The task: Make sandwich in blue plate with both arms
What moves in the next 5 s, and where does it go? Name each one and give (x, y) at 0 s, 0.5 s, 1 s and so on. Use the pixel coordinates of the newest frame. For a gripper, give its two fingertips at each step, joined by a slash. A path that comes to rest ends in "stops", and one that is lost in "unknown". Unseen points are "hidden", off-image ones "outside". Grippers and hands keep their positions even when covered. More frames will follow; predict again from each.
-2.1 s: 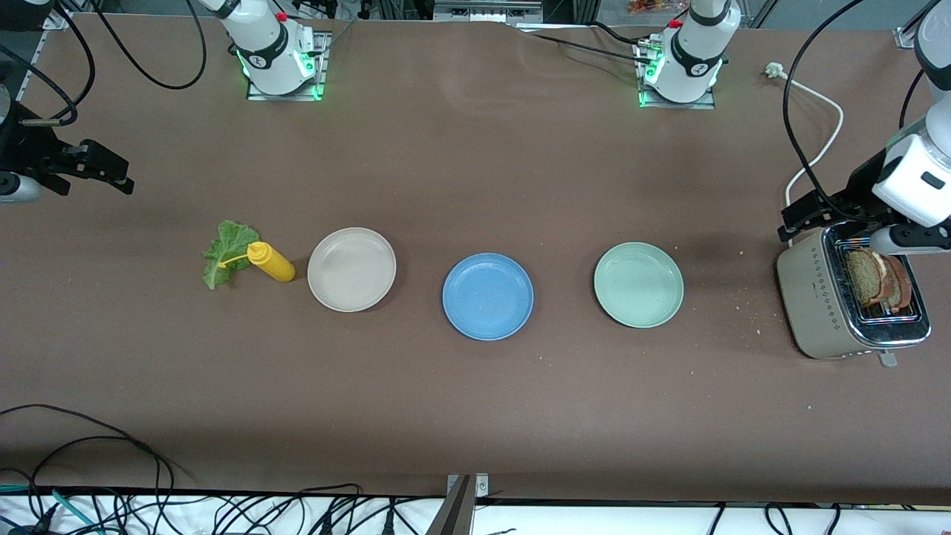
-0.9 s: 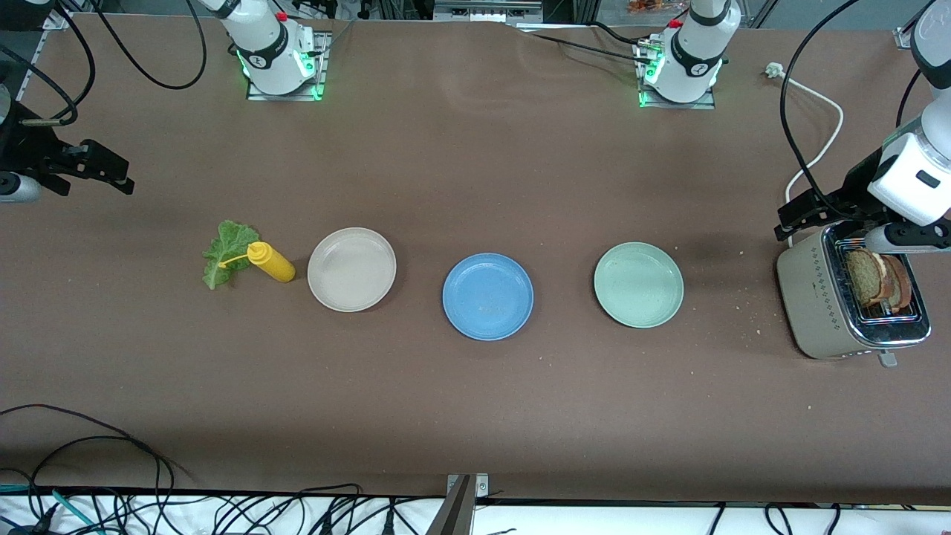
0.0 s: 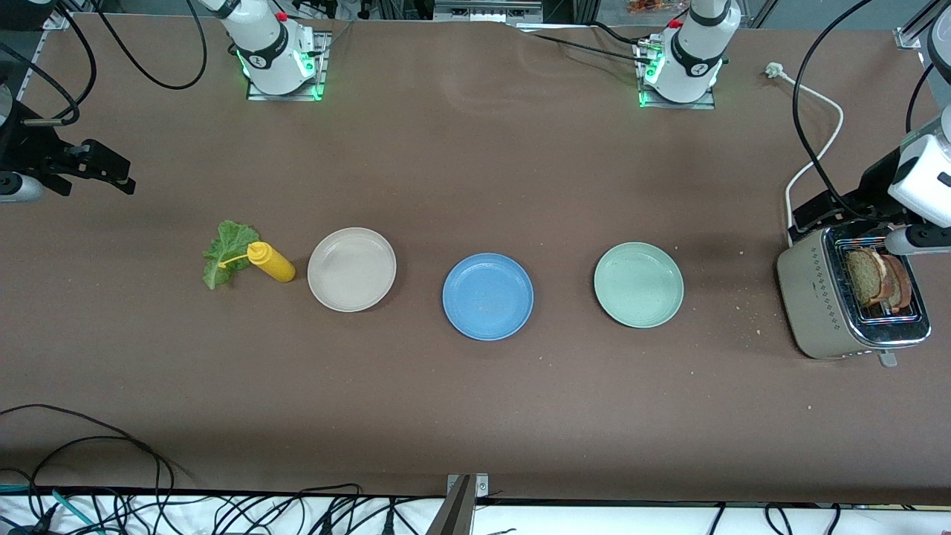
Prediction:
robot's left gripper: (792, 235)/(846, 233) (798, 235)/(853, 232) (800, 234)/(854, 231) (797, 229)/(851, 226) (796, 229)/(850, 226) (795, 229)/(849, 226) (829, 230)/(884, 226) (902, 252)/outside (886, 288)/(934, 283) (875, 290)/(916, 286) (858, 290)/(896, 287)

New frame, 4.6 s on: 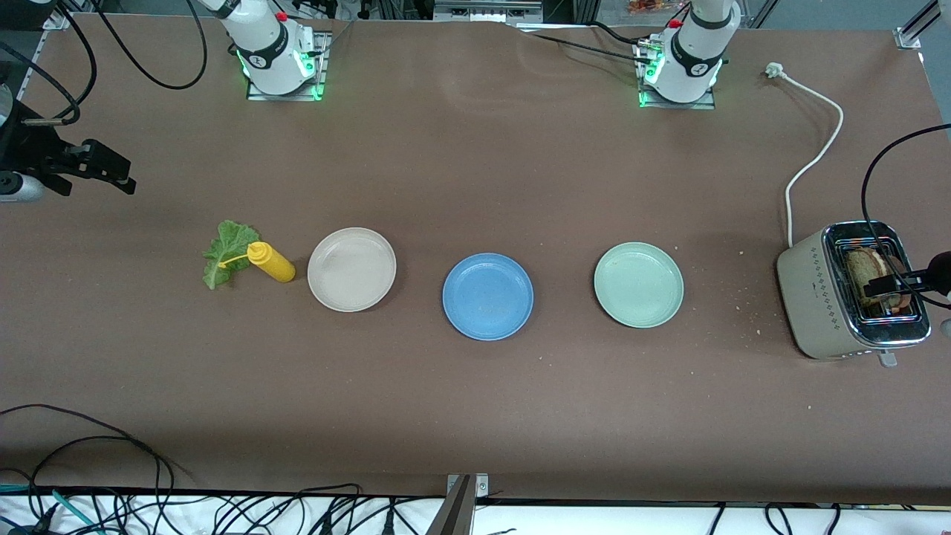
brown bread slice: (865, 278) (863, 277) (862, 276) (859, 276) (869, 276) (892, 258) (798, 249) (650, 260) (545, 275) (495, 288) (482, 298)
robot's left gripper: (869, 291)/(909, 288) (855, 289)/(892, 286) (849, 282)/(883, 279) (860, 278)/(866, 278) (880, 275)/(887, 274) (933, 248)/(939, 248) (814, 241)/(819, 240) (665, 251)/(668, 249) (542, 264)/(545, 262) (505, 287)/(507, 284) (484, 291)/(486, 289)

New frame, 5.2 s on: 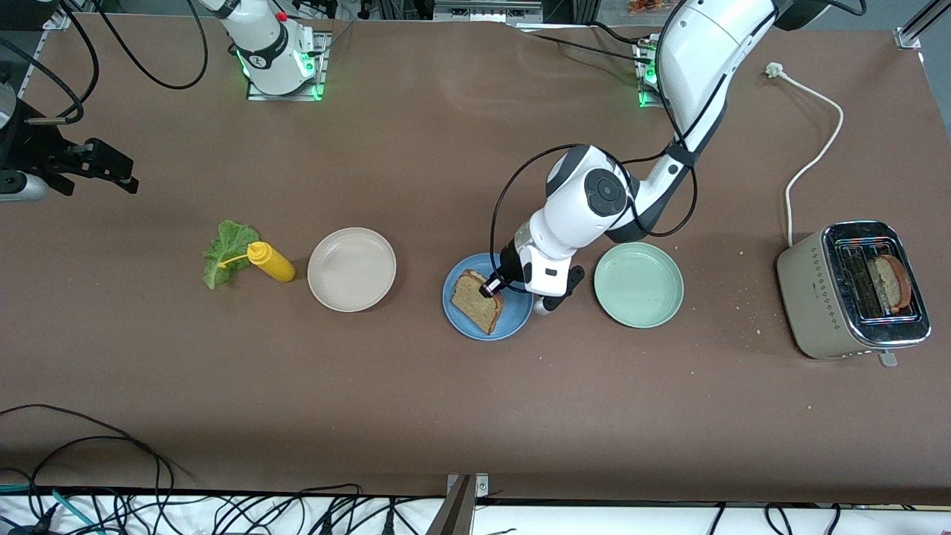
robot's left gripper: (482, 292)/(484, 289) (480, 296)/(483, 294) (478, 306)/(494, 291) (497, 304)/(523, 284) (533, 302)/(567, 283) (670, 292)/(709, 276) (826, 277)/(871, 266) (885, 268)/(937, 259) (848, 276)/(900, 272) (838, 275)/(892, 274) (846, 274)/(902, 278)
robot's right gripper: (73, 190)/(132, 188) (74, 189)/(133, 187) (74, 189)/(133, 187) (74, 189)/(133, 187) (75, 189)/(134, 187) (86, 194)/(139, 193) (92, 206)/(139, 209) (112, 244)/(157, 250) (157, 260)/(195, 270) (182, 259)/(215, 270) (198, 266)/(214, 271)

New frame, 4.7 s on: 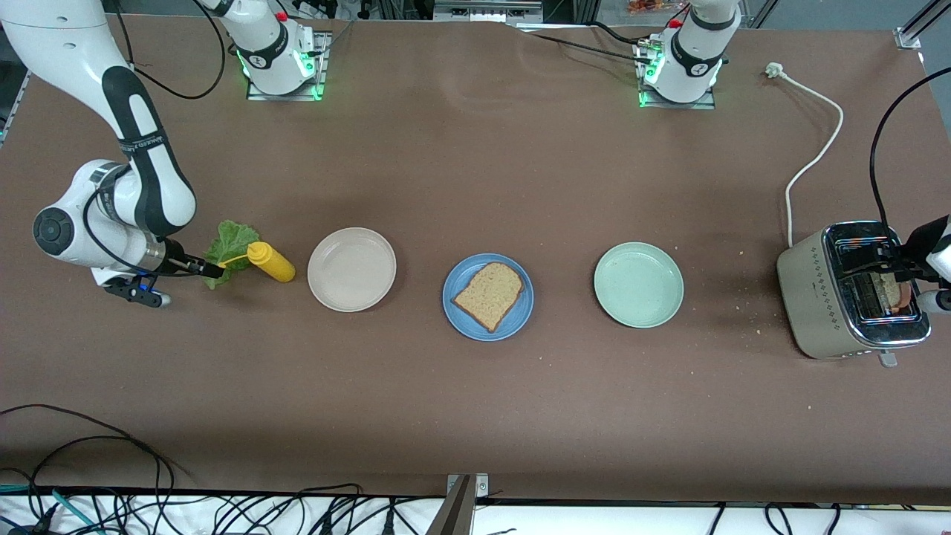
green lettuce leaf: (229, 253) (224, 256) (212, 253) (184, 225) (234, 216) (333, 238) (433, 271) (479, 287) (487, 291) stops
robot's right gripper: (188, 262)/(218, 272) (203, 270)/(207, 271) (190, 273)/(191, 273) (153, 243)/(155, 243) (195, 237)/(196, 238) (305, 258)/(306, 259) (415, 284)/(416, 285) (451, 294)/(451, 296) (467, 295)/(468, 298) (455, 285)/(468, 308) (367, 273)/(402, 298)

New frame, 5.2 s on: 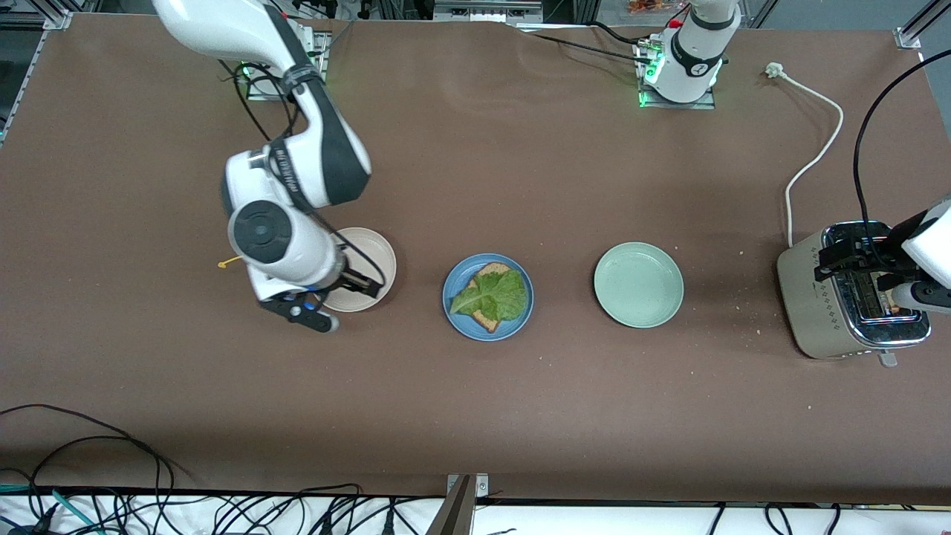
yellow mustard bottle: (269, 262) (269, 262) (269, 262) (269, 262) (269, 262) (269, 262) (269, 262) (269, 266) (266, 272) (269, 276) (277, 282)
robot's right gripper: (327, 272)/(368, 291) (216, 270)/(266, 275) (135, 245)/(181, 238) (150, 244)/(184, 224) (199, 261)/(220, 230) (243, 275)/(259, 240) (263, 280)/(278, 243) (274, 283)/(286, 253) (282, 277)/(285, 269) (267, 274)/(270, 269) (258, 282)/(261, 278)

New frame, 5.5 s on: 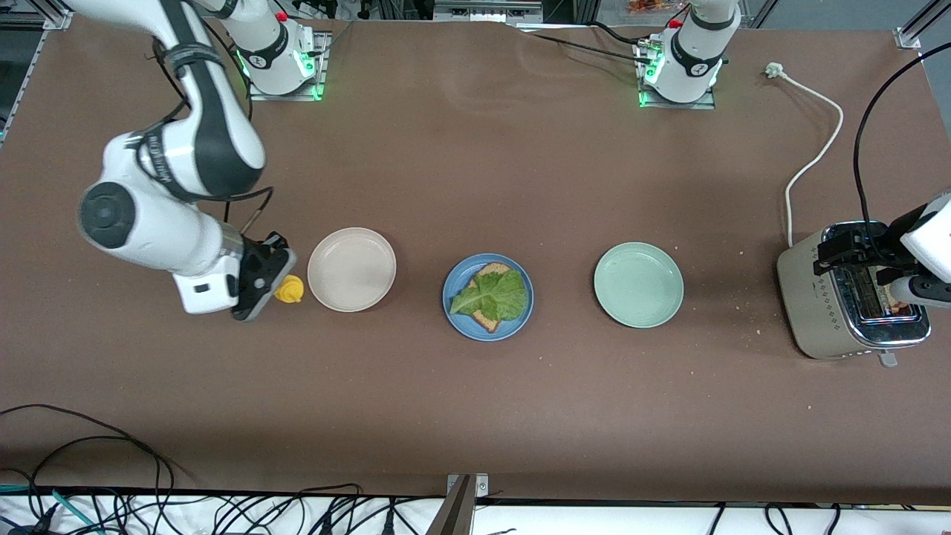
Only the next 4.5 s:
yellow mustard bottle: (285, 287) (326, 275) (350, 263) (373, 254) (382, 254) (375, 254) (332, 276) (287, 299) (235, 304) (217, 287)
robot's left gripper: (817, 269)/(876, 278) (816, 268)/(875, 278) (816, 268)/(875, 278) (816, 268)/(875, 278) (816, 268)/(874, 278) (816, 268)/(875, 278) (816, 268)/(874, 278) (824, 267)/(882, 276) (891, 257)/(947, 260) (910, 271)/outside
robot's right gripper: (282, 280)/(284, 276) (307, 272)/(310, 268) (337, 265)/(338, 261) (362, 264)/(362, 260) (369, 264)/(369, 261) (363, 264)/(363, 260) (310, 273)/(312, 269) (274, 290)/(277, 285) (218, 308)/(219, 303) (241, 290)/(241, 286)

